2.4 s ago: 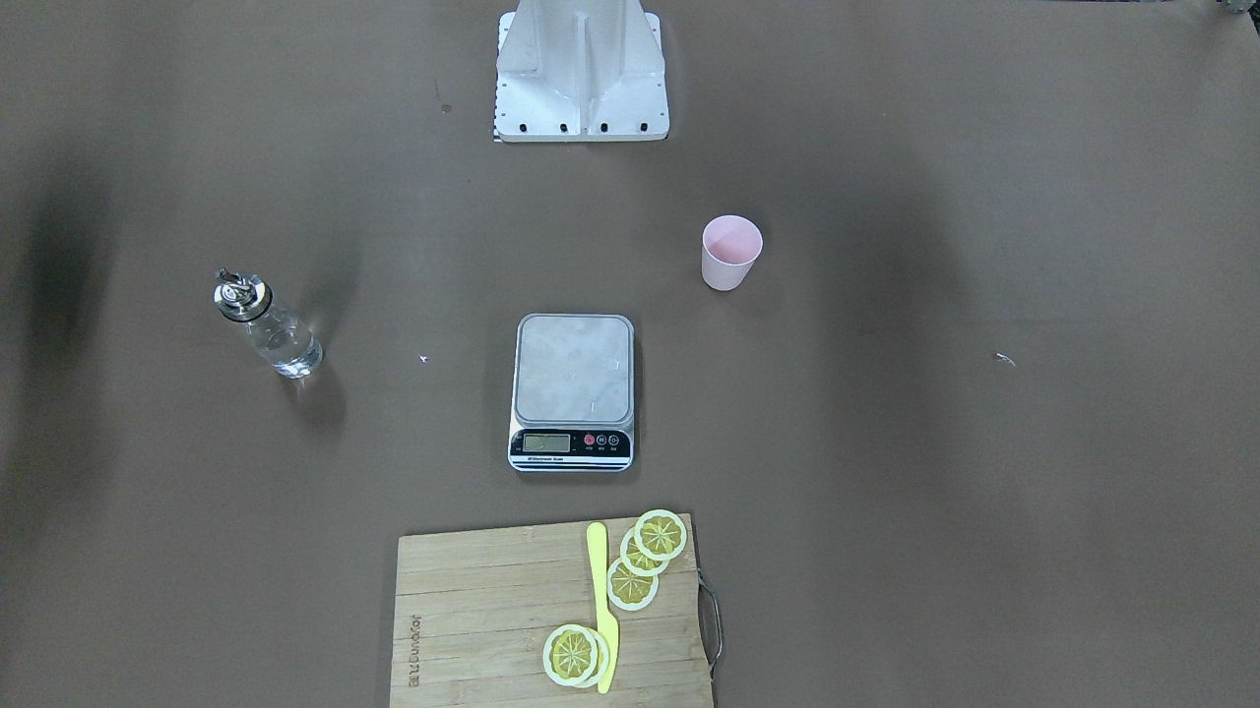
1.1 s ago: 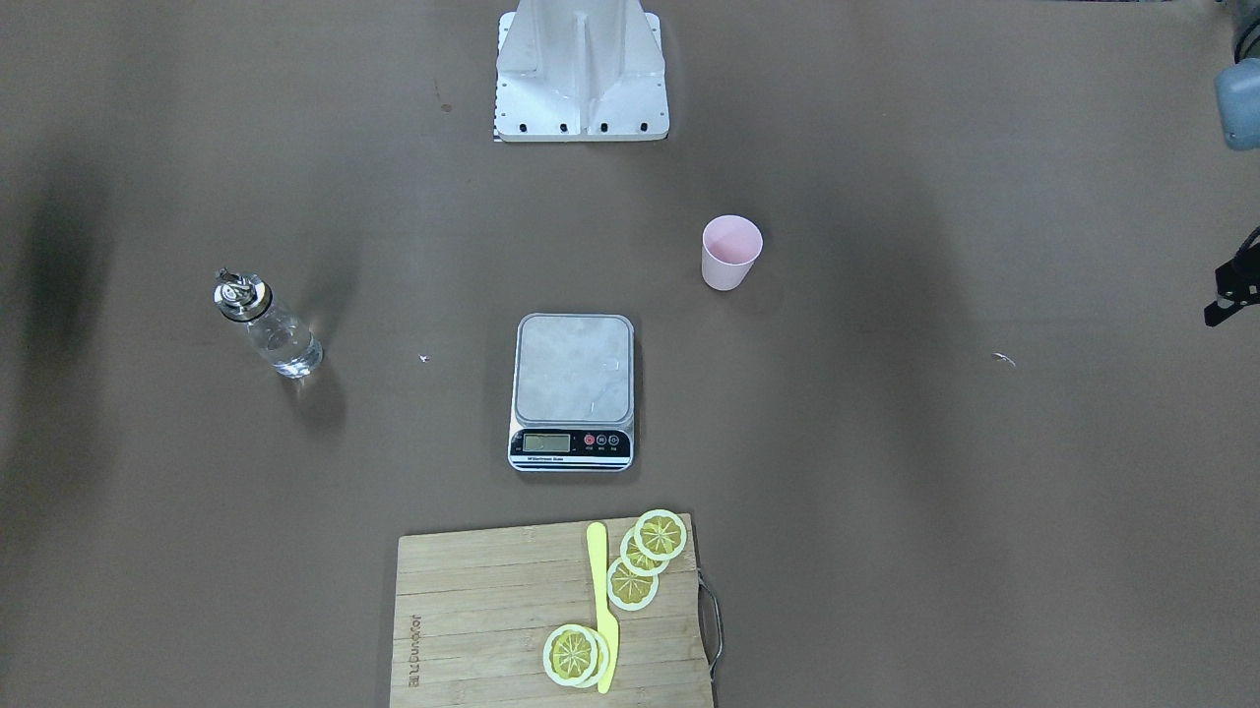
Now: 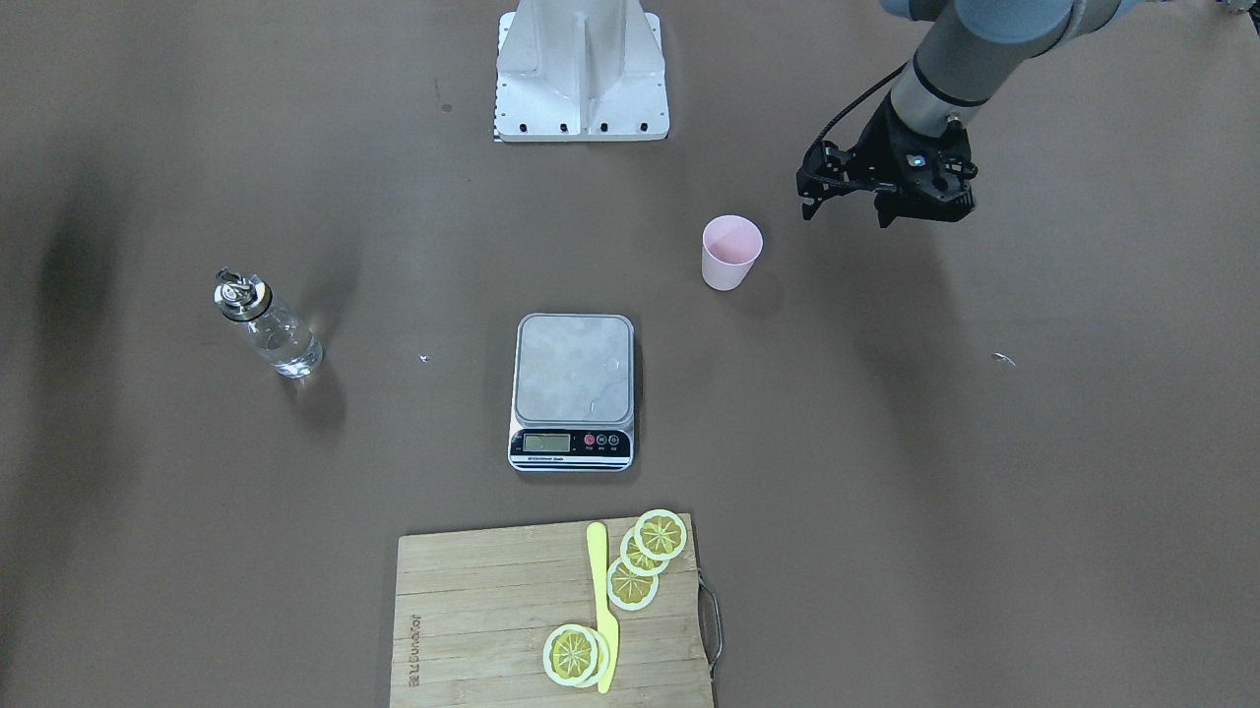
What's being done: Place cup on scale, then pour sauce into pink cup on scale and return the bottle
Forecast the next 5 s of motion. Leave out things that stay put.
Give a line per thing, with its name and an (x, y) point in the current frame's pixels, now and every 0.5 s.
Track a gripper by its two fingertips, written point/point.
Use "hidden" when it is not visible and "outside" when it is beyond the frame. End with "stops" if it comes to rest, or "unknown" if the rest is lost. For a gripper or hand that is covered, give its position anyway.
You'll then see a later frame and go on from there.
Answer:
pink cup: (730, 254) (730, 254) (730, 254) (730, 254) (730, 254) (729, 254) (727, 254) (725, 254) (700, 261) (675, 269) (642, 290)
robot's left gripper: (881, 222)/(811, 214) (844, 218)/(776, 212) (819, 225)/(752, 220) (799, 233)/(739, 229) (788, 245)/(742, 242) (783, 252)/(739, 249) (773, 249)/(739, 246) (762, 246)/(742, 244) (743, 243)/(741, 243) (710, 250)/(709, 250) (674, 274)/(673, 274)

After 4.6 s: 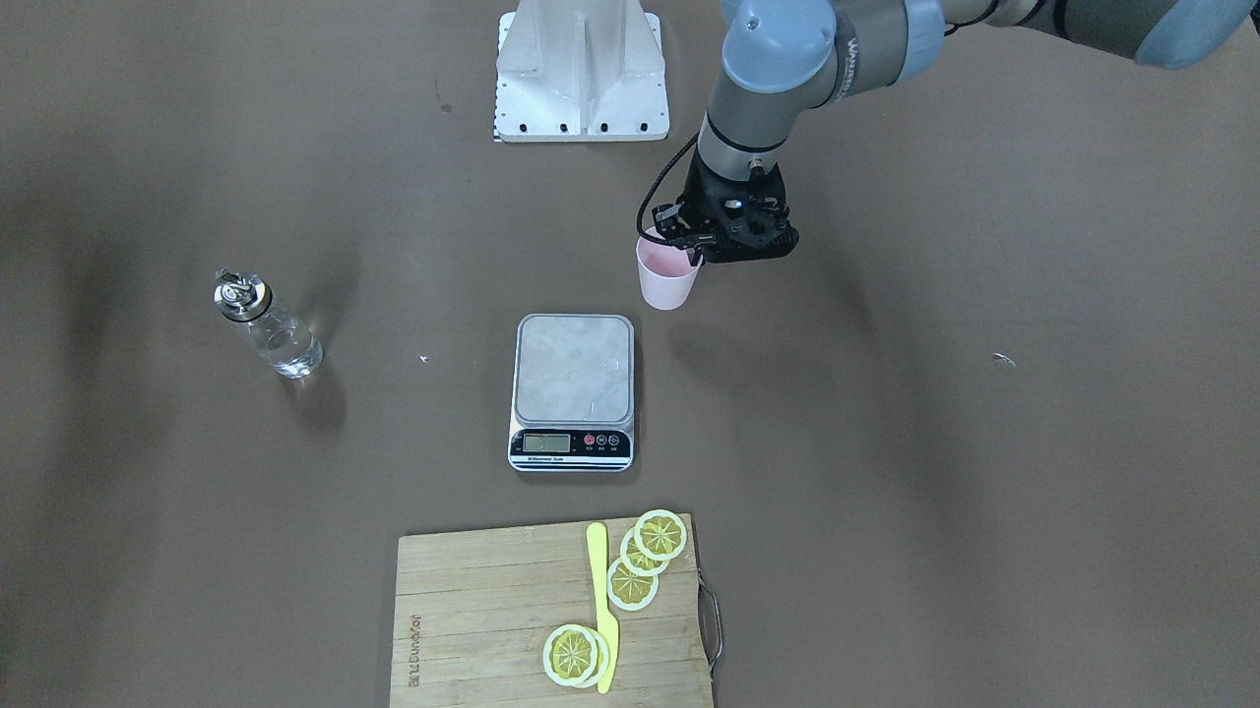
pink cup: (667, 271) (631, 298) (595, 325) (565, 346) stops
robot's left gripper: (700, 256)/(699, 256) (658, 282)/(656, 282) (618, 303)/(617, 304) (595, 329)/(593, 330) (593, 330)/(592, 330) (594, 329)/(592, 329) (592, 327)/(590, 327) (616, 310)/(566, 322) (685, 289)/(611, 298) (761, 292)/(684, 297) (788, 290)/(710, 294)
robot's right gripper: outside outside outside outside outside outside outside outside (48, 313)/outside (70, 242)/outside (64, 229)/outside

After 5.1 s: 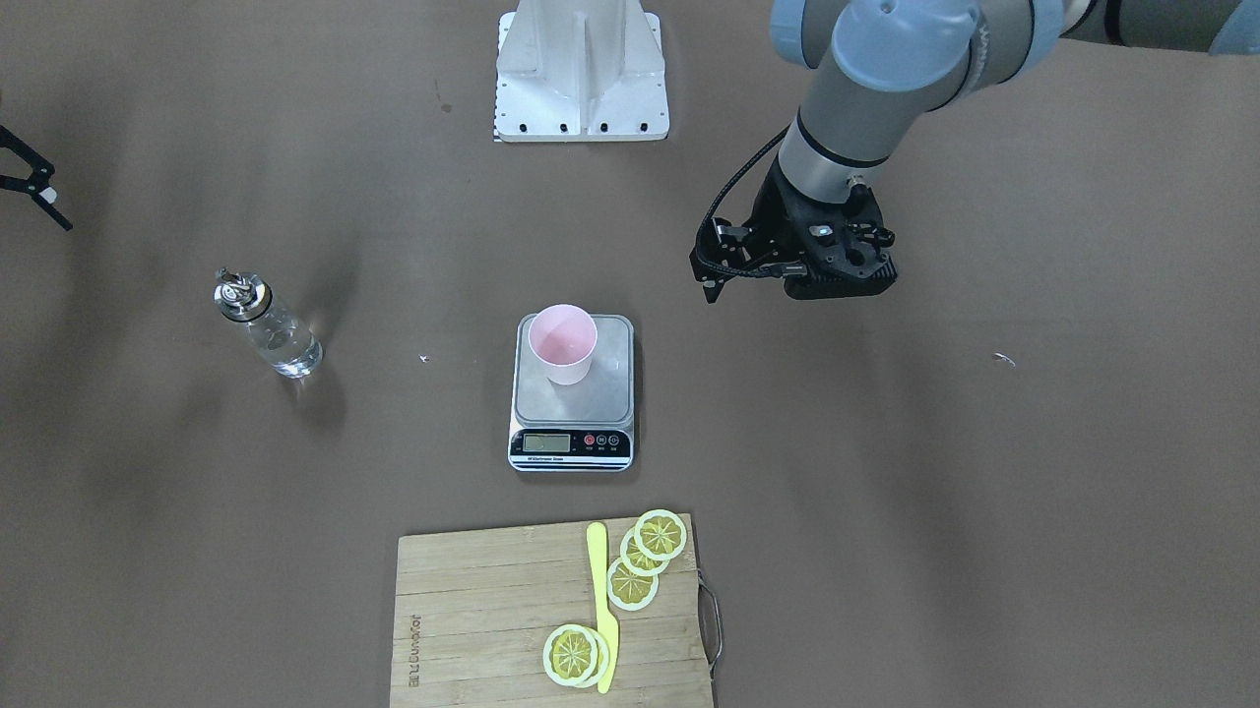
robot's left gripper: (790, 289)/(712, 294) (798, 287)/(721, 291) (800, 287)/(723, 291) (802, 287)/(725, 292) (803, 288)/(726, 292) (805, 289)/(728, 293) (805, 290)/(728, 294) (806, 291)/(729, 295) stops
robot's right gripper: (65, 230)/outside (80, 255)/outside (160, 261)/(86, 312) (224, 253)/(160, 305) (280, 251)/(222, 300) (278, 260)/(216, 306) (276, 279)/(211, 323) (291, 291)/(225, 334) (304, 298)/(240, 340) (308, 303)/(245, 345) (316, 313)/(254, 355)

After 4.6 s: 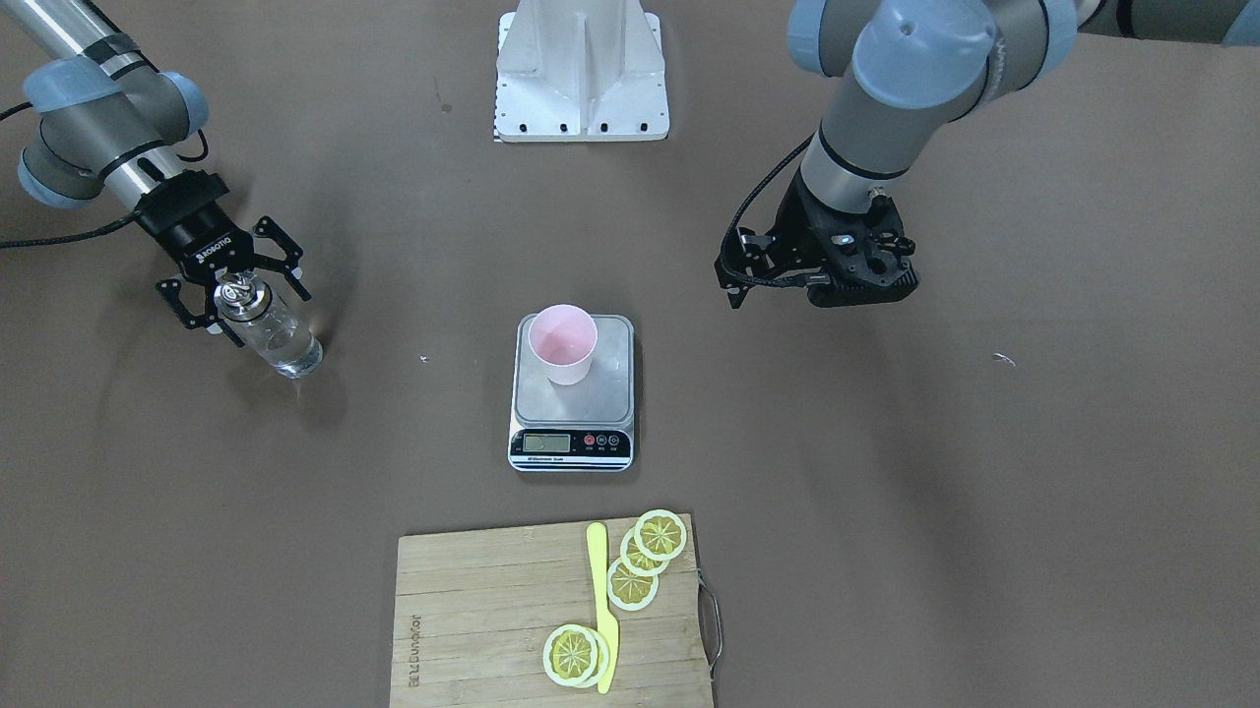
clear glass bottle with metal spout: (272, 328) (272, 328) (272, 328) (272, 328) (272, 328) (273, 330) (276, 327) (280, 322) (284, 317) (290, 318) (309, 324)
robot's left gripper: (813, 294)/(737, 299) (814, 295)/(737, 300) (814, 295)/(738, 301) (813, 295)/(737, 301) (813, 295)/(737, 300) (813, 294)/(736, 300) (813, 295)/(737, 301) (813, 296)/(738, 302) (815, 297)/(740, 302) (852, 305)/(773, 303) (946, 312)/(864, 299)
robot's right gripper: (308, 304)/(245, 346) (318, 317)/(256, 358) (312, 315)/(250, 357) (303, 325)/(242, 366) (311, 330)/(251, 370) (321, 335)/(263, 375) (320, 342)/(274, 374) (317, 343)/(272, 374) (323, 338)/(275, 370) (330, 336)/(278, 365) (341, 347)/(289, 374)

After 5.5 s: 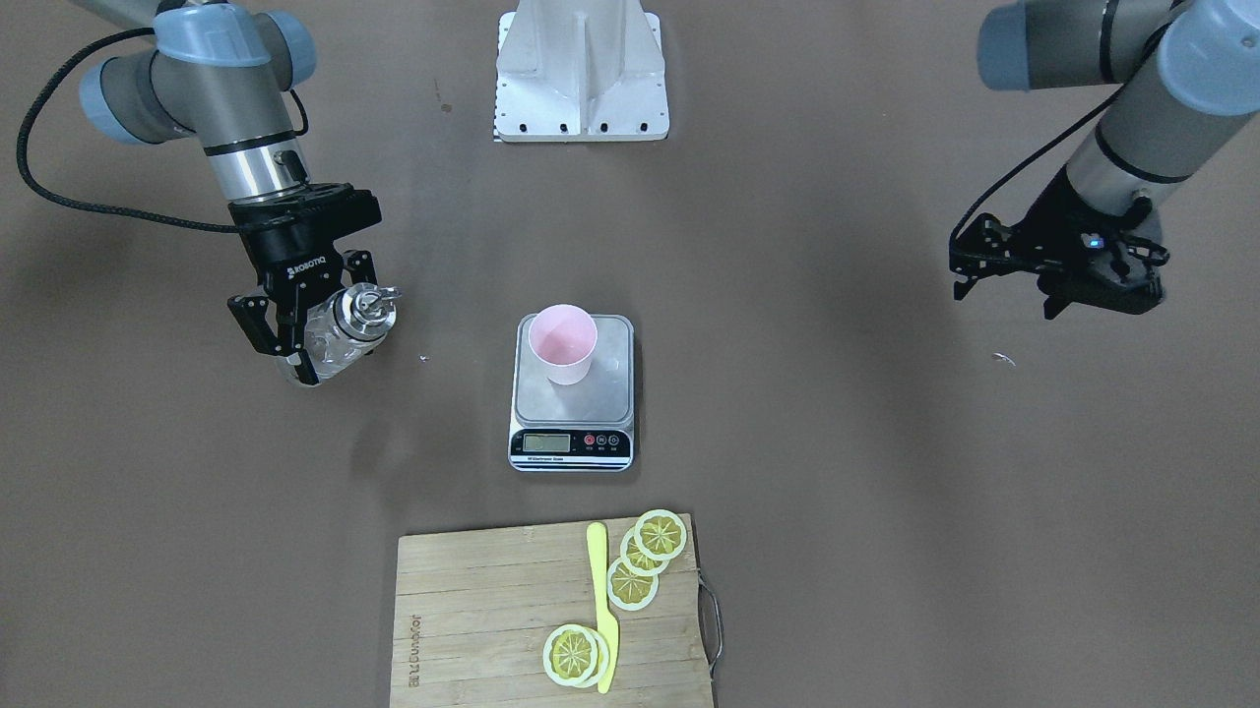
clear glass bottle with metal spout: (341, 332) (370, 313) (393, 305) (401, 323) (410, 342) (413, 346) (416, 346) (420, 345) (433, 339) (445, 332) (425, 318)
robot's left gripper: (1074, 312)/(991, 292) (1163, 305)/(1081, 282) (1168, 309)/(1093, 283) (1186, 308)/(1111, 280) (1191, 307)/(1118, 278) (1223, 307)/(1149, 283) (1246, 306)/(1174, 285) (1251, 306)/(1180, 286) (1254, 308)/(1182, 288) (1255, 311)/(1183, 290) outside/(1196, 297)
robot's right gripper: (370, 356)/(322, 381) (397, 327)/(357, 348) (391, 324)/(358, 342) (394, 342)/(368, 359) (393, 364)/(371, 381) (398, 373)/(379, 390) (396, 370)/(382, 387) (393, 372)/(381, 389) (400, 371)/(387, 387) (431, 364)/(408, 376) (448, 338)/(410, 352)

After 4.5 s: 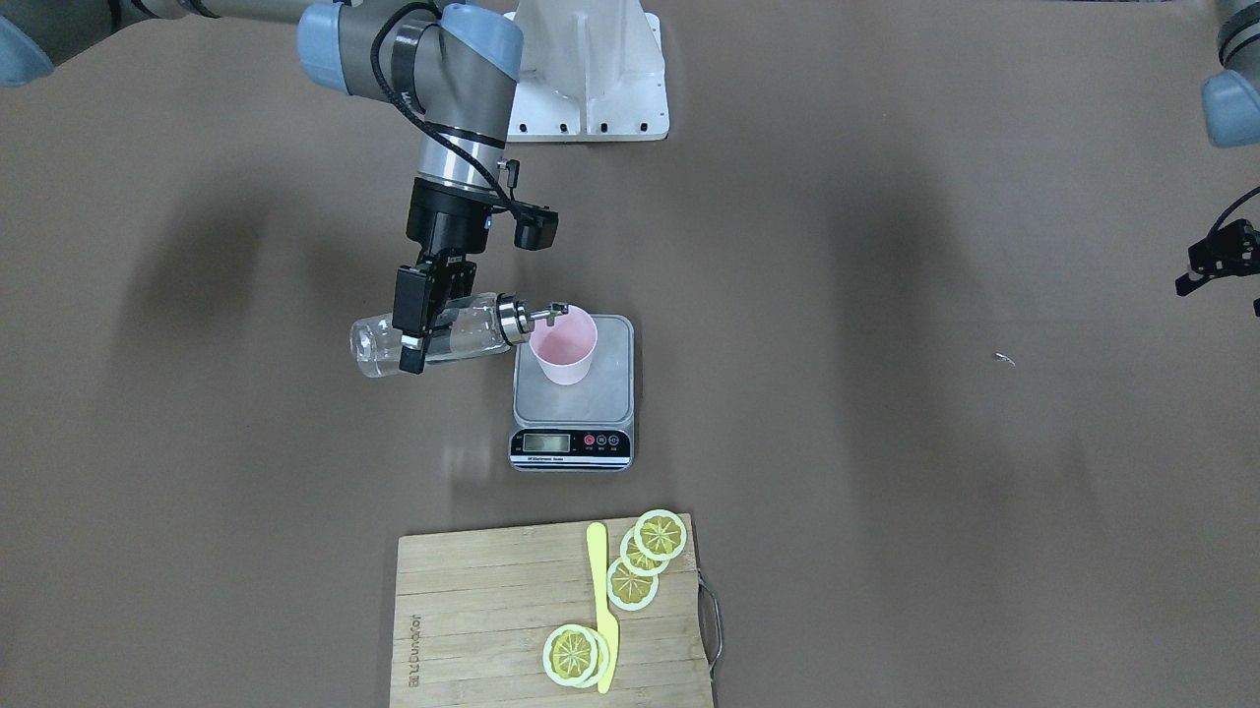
clear glass bottle with metal spout: (445, 332) (425, 318) (404, 303) (375, 296) (308, 320) (262, 338) (239, 350) (232, 357) (240, 359) (248, 360) (252, 360)
robot's left gripper: (1255, 311)/(1183, 290) outside/(1196, 297) outside/(1205, 301) outside/(1208, 305) stops
robot's right gripper: (431, 363)/(408, 376) (448, 338)/(410, 352) (436, 324)/(384, 342) (413, 318)/(355, 342) (346, 333)/(287, 357) (310, 364)/(254, 388) (276, 380)/(218, 400) (274, 384)/(217, 403) (285, 384)/(231, 405) (291, 383)/(237, 403) (294, 382)/(241, 402)

